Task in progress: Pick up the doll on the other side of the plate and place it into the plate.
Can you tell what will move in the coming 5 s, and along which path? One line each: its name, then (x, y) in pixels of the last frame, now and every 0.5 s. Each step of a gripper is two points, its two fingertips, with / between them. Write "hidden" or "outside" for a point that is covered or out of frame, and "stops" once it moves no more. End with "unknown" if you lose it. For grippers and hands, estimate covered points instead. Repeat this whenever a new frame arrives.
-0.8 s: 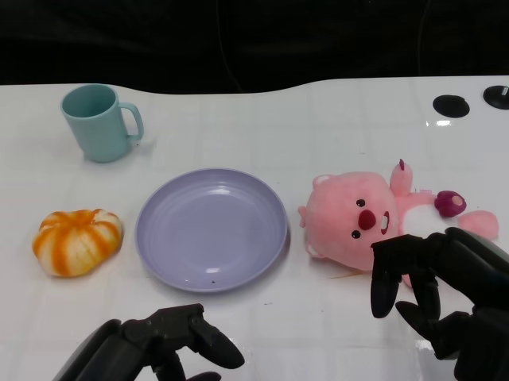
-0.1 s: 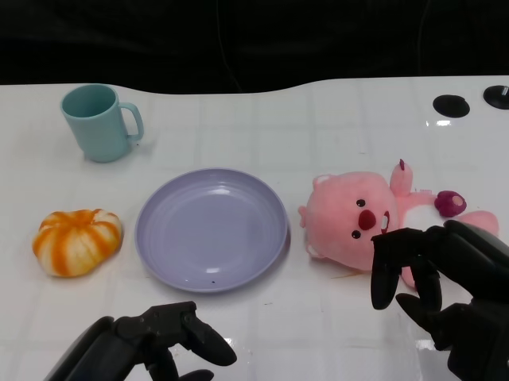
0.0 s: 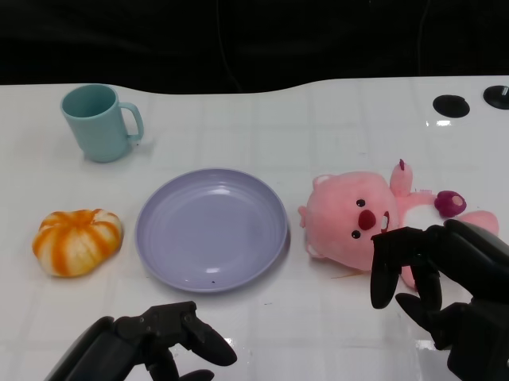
pink plush doll: (389, 221) (389, 221) (389, 221) (389, 220) (387, 210) (385, 200) (382, 193) (379, 192) (376, 191) (375, 172) (328, 151)
left gripper: (212, 373)/(235, 360) (212, 373)/(235, 360) (212, 377)/(235, 364) (213, 379)/(236, 367) (214, 379)/(237, 367) (215, 379)/(238, 367) (220, 379)/(242, 374) (219, 379)/(243, 373) (219, 379)/(243, 368) (212, 377)/(235, 365) (222, 379)/(245, 370)
right gripper: (396, 295)/(379, 307) (381, 273)/(354, 236) (400, 262)/(388, 205) (414, 250)/(413, 181) (411, 238)/(406, 181) (408, 226)/(399, 181) (403, 217)/(394, 176) (400, 220)/(385, 172) (395, 218)/(383, 168) (399, 203)/(387, 149) (354, 179)/(335, 119)

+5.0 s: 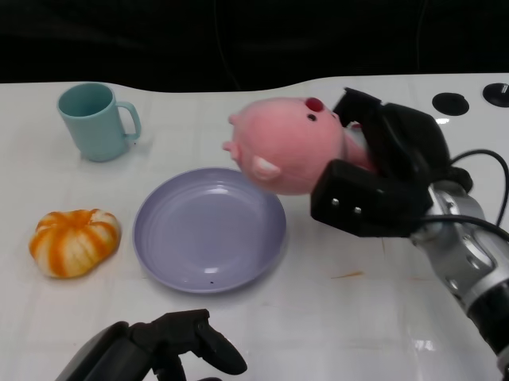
pink plush doll: (328, 151) (277, 162) (233, 180) (225, 209) (224, 214) stops
left gripper: (222, 379)/(245, 370) (233, 379)/(259, 371) (243, 379)/(270, 372) (245, 379)/(271, 370) (248, 372)/(271, 362) (246, 357)/(266, 349) (244, 341)/(259, 336) (227, 342)/(240, 338) (217, 357)/(230, 354) (214, 362)/(227, 360) (213, 364)/(226, 362)
right gripper: (354, 179)/(335, 119) (303, 186)/(287, 130) (257, 198)/(241, 146) (244, 204)/(224, 145) (257, 207)/(229, 142) (312, 246)/(278, 188) (376, 294)/(337, 246) (375, 300)/(348, 281) (377, 312)/(362, 313) (380, 318)/(367, 323) (381, 321)/(368, 328)

